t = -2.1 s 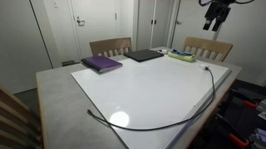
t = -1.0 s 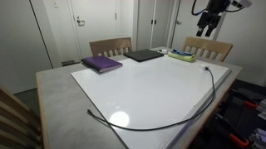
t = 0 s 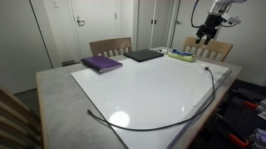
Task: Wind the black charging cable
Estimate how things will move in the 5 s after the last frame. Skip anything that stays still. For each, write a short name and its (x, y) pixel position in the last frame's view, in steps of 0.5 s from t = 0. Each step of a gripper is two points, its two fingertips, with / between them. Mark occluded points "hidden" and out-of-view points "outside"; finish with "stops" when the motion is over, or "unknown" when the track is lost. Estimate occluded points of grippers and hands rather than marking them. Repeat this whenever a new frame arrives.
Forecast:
white power adapter: (204, 67) (204, 67) (204, 67) (204, 67) (204, 67) (204, 67) (204, 67) (200, 66) (191, 65) (183, 66) (174, 67)
gripper: (205, 45)/(198, 44) (211, 53)/(203, 53) (210, 54)/(202, 54) (208, 58)/(200, 59) (210, 62)/(201, 63) (210, 65)/(200, 66) (207, 67)/(201, 67) (204, 67)/(200, 68) (193, 65)/(191, 67) (177, 64)/(176, 67) (167, 67)/(168, 70)

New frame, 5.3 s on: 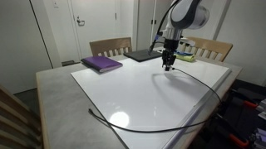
black charging cable: (168, 111) (167, 110) (167, 110) (163, 109) (160, 110) (159, 111) stops
white power adapter: (168, 68) (166, 67) (165, 65) (161, 62) (147, 69) (144, 73) (145, 76) (145, 77) (145, 79) (147, 82) (148, 84)
gripper: (164, 68)/(167, 71) (161, 66)/(166, 69) (161, 65)/(166, 68) (157, 62)/(162, 65) (141, 68)/(148, 70) (141, 75)/(150, 76) (140, 77)/(149, 78) (141, 78)/(150, 79) (140, 80)/(149, 81) (142, 84)/(152, 84) (138, 77)/(154, 78)

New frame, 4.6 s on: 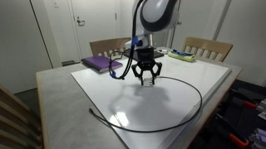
gripper: (143, 85)/(153, 84) (138, 71)/(154, 73) (142, 53)/(156, 56) (139, 56)/(152, 59) (125, 68)/(136, 73) (120, 72)/(130, 78) (116, 72)/(119, 83) (116, 75)/(116, 88) (116, 86)/(111, 102) (105, 95)/(96, 112) (97, 98)/(81, 118)

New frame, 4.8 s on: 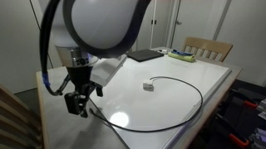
black charging cable: (158, 113) (158, 113) (158, 113) (158, 113) (158, 113) (157, 114) (156, 114) (157, 111) (158, 107) (160, 103) (161, 98)
gripper: (99, 97)/(85, 116) (93, 100)/(74, 119) (91, 104)/(69, 121) (95, 107)/(73, 124) (95, 110)/(72, 126) (92, 113)/(72, 128) (88, 114)/(80, 120) (86, 114)/(84, 116) (91, 105)/(90, 106) (91, 85)/(89, 86) (101, 78)/(100, 79)

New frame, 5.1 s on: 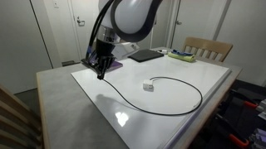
black charging cable: (161, 97) (163, 96) (166, 95) (167, 94) (167, 91) (167, 89) (167, 86) (166, 85) (164, 83) stops
gripper: (101, 78)/(99, 79) (109, 76)/(107, 77) (121, 74)/(119, 74) (132, 71)/(130, 71) (143, 68)/(142, 68) (153, 65)/(152, 65) (156, 63)/(155, 63) (159, 64)/(158, 63) (167, 61)/(166, 61) (174, 61)/(173, 60) (184, 66)/(183, 66)

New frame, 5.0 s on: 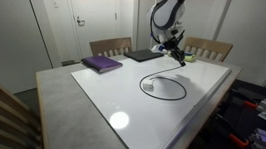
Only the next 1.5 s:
gripper: (184, 66)/(183, 66) (189, 74)/(188, 74) (189, 80)/(185, 78) (193, 64)/(181, 62)

